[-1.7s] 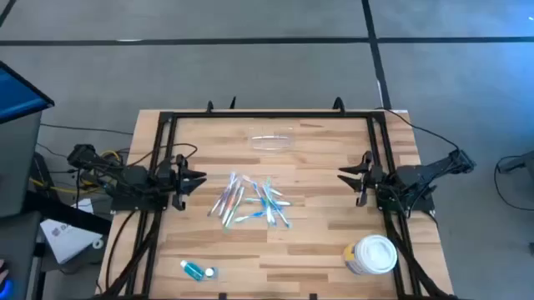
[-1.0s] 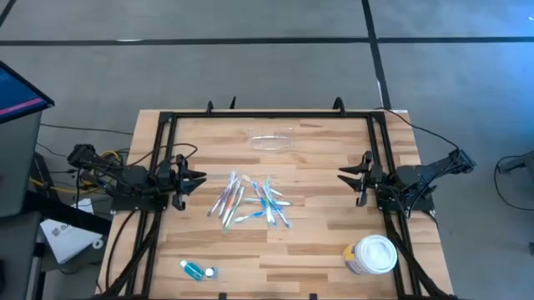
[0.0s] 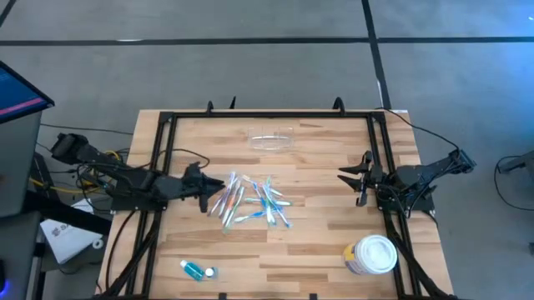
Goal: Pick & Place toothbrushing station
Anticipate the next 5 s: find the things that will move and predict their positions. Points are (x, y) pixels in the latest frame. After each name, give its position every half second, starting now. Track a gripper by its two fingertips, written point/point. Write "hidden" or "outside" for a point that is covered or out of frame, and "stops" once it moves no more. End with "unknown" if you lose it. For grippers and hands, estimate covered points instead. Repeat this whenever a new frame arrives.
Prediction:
purple wrapped toothbrush: (227, 193) (227, 193) (227, 193) (227, 193) (227, 193) (227, 193) (227, 193) (226, 194) (229, 192) (232, 188) (238, 176)
robot's left gripper: (224, 183)/(226, 186) (225, 198)/(226, 200) (222, 204)/(223, 205) (231, 213)/(232, 214) (227, 209)/(229, 210) (223, 207)/(226, 208) (221, 206)/(225, 208) (220, 207)/(224, 210) (223, 208)/(223, 208) (225, 203)/(225, 203) (231, 192)/(231, 192)

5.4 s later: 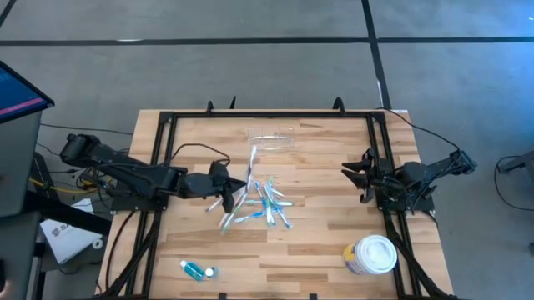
purple wrapped toothbrush: (249, 168) (261, 166) (267, 169) stops
robot's left gripper: (246, 182)/(246, 182) (259, 178)/(259, 178) (264, 178)/(264, 178) stops
robot's right gripper: (342, 170)/(343, 165) (337, 170)/(338, 165) (315, 171)/(316, 165) (285, 170)/(285, 163) (271, 166)/(271, 159) (262, 171)/(261, 165) (261, 168)/(261, 162) (261, 163)/(261, 157) (259, 166)/(259, 159) stops

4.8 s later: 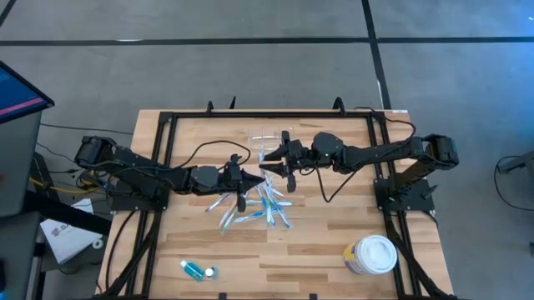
purple wrapped toothbrush: (264, 171) (264, 172) (267, 166) (271, 154) (278, 135) (287, 121) (290, 119) (291, 120) (287, 122) (285, 125) (285, 126)
robot's right gripper: (259, 165)/(259, 160) (259, 163)/(259, 162) (260, 159)/(260, 159) (265, 144)/(265, 144) (274, 125)/(274, 125) (282, 113)/(282, 113) (287, 112)/(287, 112) (291, 110)/(291, 110) (286, 112)/(286, 112) (284, 116)/(284, 116) (283, 119)/(284, 118)

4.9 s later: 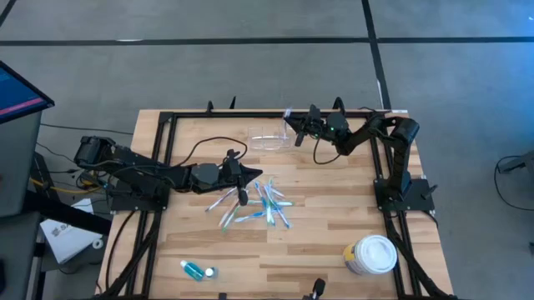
robot's right gripper: (284, 118)/(284, 117) (283, 120)/(284, 118) (282, 123)/(284, 117) (283, 120)/(286, 115) (281, 124)/(285, 116) (281, 125)/(284, 118) (286, 116)/(290, 108) (287, 110)/(291, 103) (283, 121)/(286, 113) (283, 149)/(284, 139) (283, 174)/(283, 166)

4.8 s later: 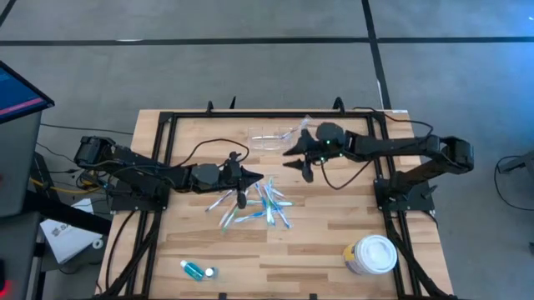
robot's right gripper: (283, 165)/(283, 157) (285, 187)/(284, 180) (288, 195)/(288, 189) (281, 203)/(281, 197) (277, 201)/(278, 196) (275, 202)/(276, 196) (272, 201)/(273, 196) (273, 198)/(274, 193) (273, 200)/(274, 195) (273, 203)/(274, 198) (267, 202)/(267, 202)

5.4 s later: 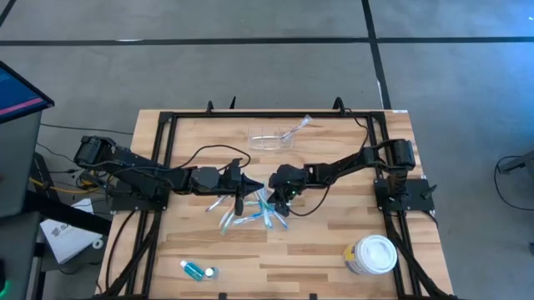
blue wrapped toothbrush: (273, 210) (273, 197) (275, 182) (273, 174) (270, 173) (269, 173) (268, 173) (268, 172) (268, 172) (267, 170) (267, 167)
robot's left gripper: (263, 185)/(264, 185) (264, 185)/(264, 185) (264, 185)/(264, 185) (265, 179)/(265, 180) (265, 173)/(266, 182) (264, 164)/(267, 175) (264, 162)/(266, 172) (265, 165)/(266, 172) (266, 171)/(266, 172) stops
robot's right gripper: (267, 202)/(267, 202) (269, 192)/(269, 192) (273, 178)/(273, 178) (272, 173)/(272, 173) (269, 170)/(269, 170) (268, 171)/(268, 170) (268, 170)/(268, 170) (267, 170)/(267, 170) (267, 170)/(267, 170) (267, 170)/(267, 170) (267, 168)/(267, 163)

